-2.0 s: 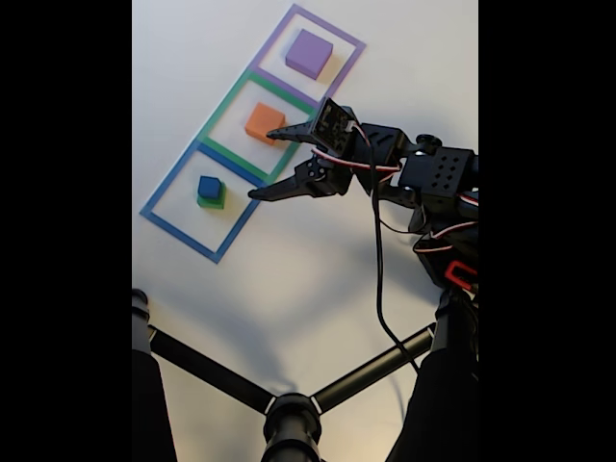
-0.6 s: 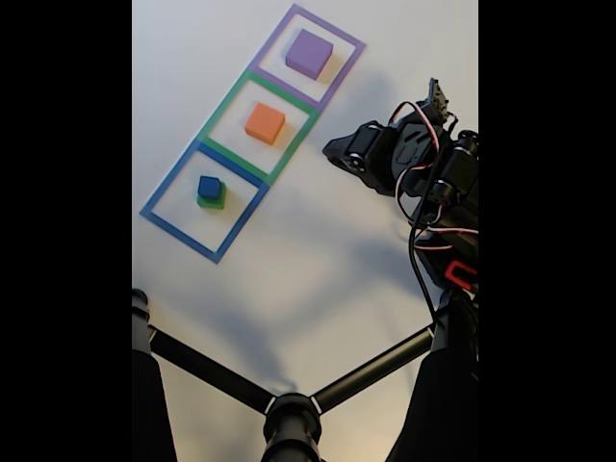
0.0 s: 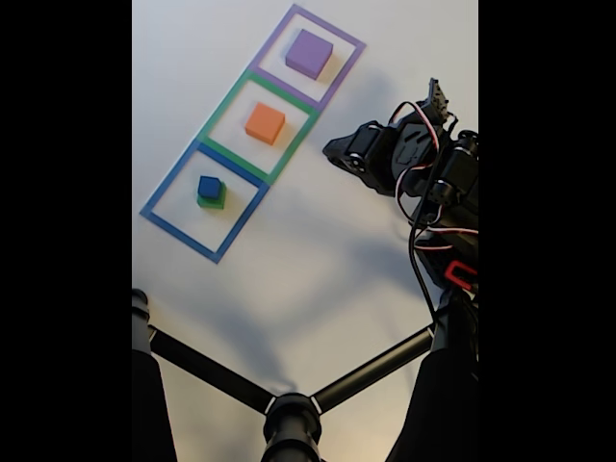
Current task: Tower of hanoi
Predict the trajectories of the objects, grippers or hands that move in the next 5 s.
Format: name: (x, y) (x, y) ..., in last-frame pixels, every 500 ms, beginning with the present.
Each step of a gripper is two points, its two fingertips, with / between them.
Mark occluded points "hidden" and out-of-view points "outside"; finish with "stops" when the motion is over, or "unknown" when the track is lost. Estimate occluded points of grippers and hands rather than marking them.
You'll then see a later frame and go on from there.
black robot gripper: (327, 152)/(323, 150) (327, 152)/(323, 150) (322, 138)/(318, 137) (317, 125)/(312, 124) (316, 102)/(311, 106) (322, 67)/(316, 78) (312, 81)/(304, 105) (292, 129)/(281, 168) (275, 157)/(263, 209) (261, 158)/(250, 215) (248, 159)/(237, 222)

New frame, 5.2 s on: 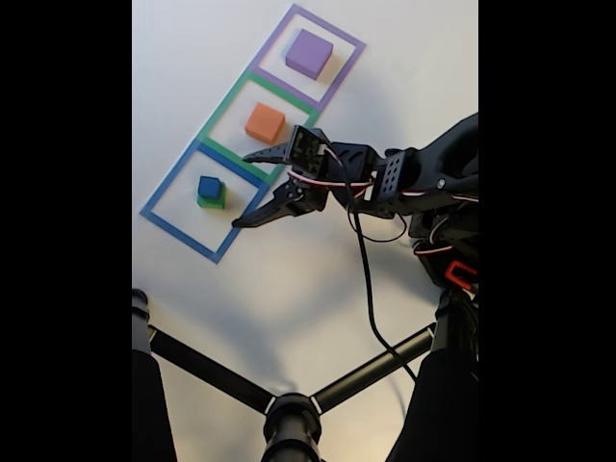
small blue cube: (209, 188) (209, 188) (209, 188) (209, 189) (210, 190) (199, 183) (189, 176) (235, 124) (294, 62) (354, 0) (339, 16)
black robot gripper: (243, 159)/(232, 224) (220, 164)/(211, 228) (210, 168)/(201, 226) (208, 171)/(200, 218) (206, 175)/(198, 211) (197, 168)/(189, 200) (188, 161)/(179, 190) (236, 114)/(224, 138) (298, 57)/(284, 75) (360, 0)/(343, 13) (346, 14)/(328, 27)

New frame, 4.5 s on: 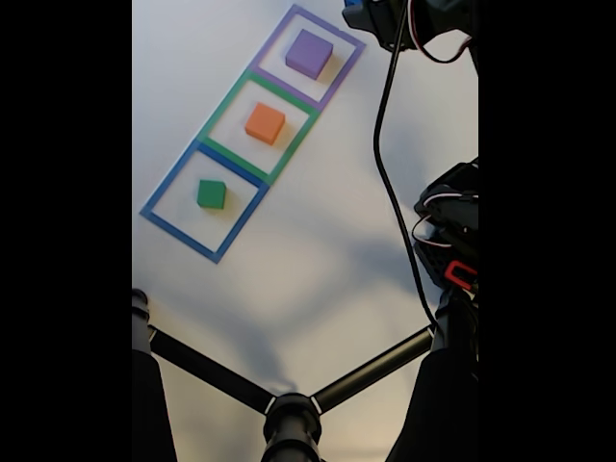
small blue cube: (354, 0) (339, 16) (325, 33) (314, 42) (309, 42) (309, 45) (309, 46) (309, 46) (309, 46) hidden hidden
black robot gripper: (360, 0)/(343, 13) (346, 14)/(328, 27) (332, 27)/(313, 41) (321, 36)/(302, 49) (317, 36)/(297, 49) (317, 36)/(289, 54) (313, 19)/(279, 36) (316, 25)/(291, 39) (317, 84)/(308, 100) (298, 124)/(291, 145) (277, 136)/(267, 172)

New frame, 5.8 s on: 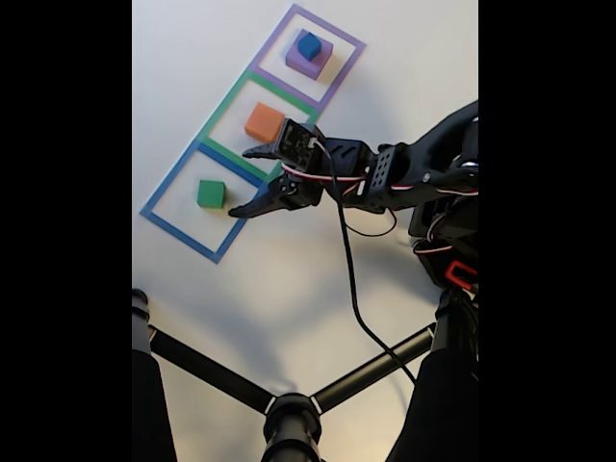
green cube: (212, 194) (212, 194) (212, 194) (212, 194) (212, 194) (212, 193) (206, 193) (193, 175) (235, 120) (284, 70) (299, 66)
black robot gripper: (244, 155)/(229, 214) (231, 159)/(219, 218) (219, 164)/(209, 222) (219, 168)/(210, 222) (217, 172)/(206, 214) (213, 175)/(206, 207) (207, 177)/(199, 207) (195, 157)/(185, 191) (239, 98)/(222, 137) (294, 47)/(269, 87) (310, 46)/(284, 79)

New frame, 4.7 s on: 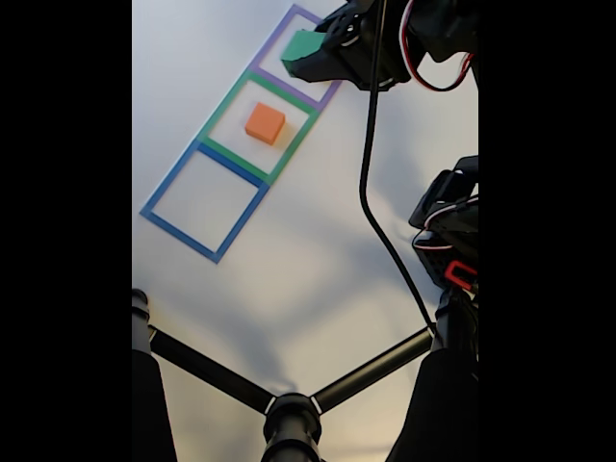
green cube: (303, 52) (297, 75) (289, 90) (280, 99) (270, 108) (267, 112) stops
black robot gripper: (315, 29)/(287, 67) (306, 57)/(283, 87) (297, 74)/(276, 101) (288, 84)/(269, 110) (278, 94)/(261, 119) (274, 99)/(258, 124) (273, 101)/(257, 127) (270, 99)/(246, 137) (270, 69)/(257, 94) (307, 32)/(295, 49) (356, 15)/(342, 29)

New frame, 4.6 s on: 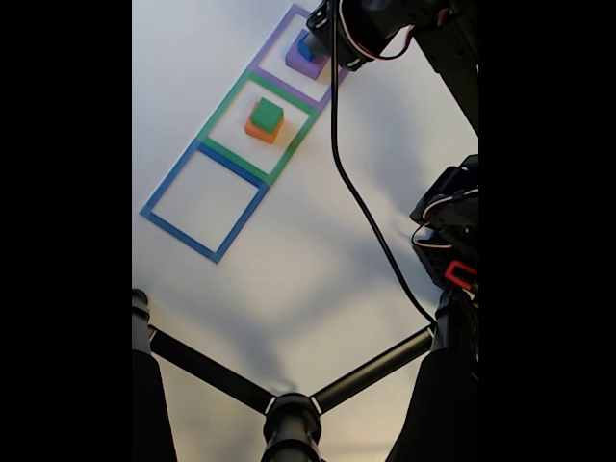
black robot gripper: (316, 24)/(303, 40) (366, 13)/(352, 27) (377, 23)/(355, 36) (343, 31)/(296, 63) (328, 28)/(282, 62) (325, 35)/(281, 66) (323, 36)/(284, 63) (321, 34)/(291, 54) (321, 33)/(298, 47) (319, 33)/(299, 47) (313, 32)/(294, 45)

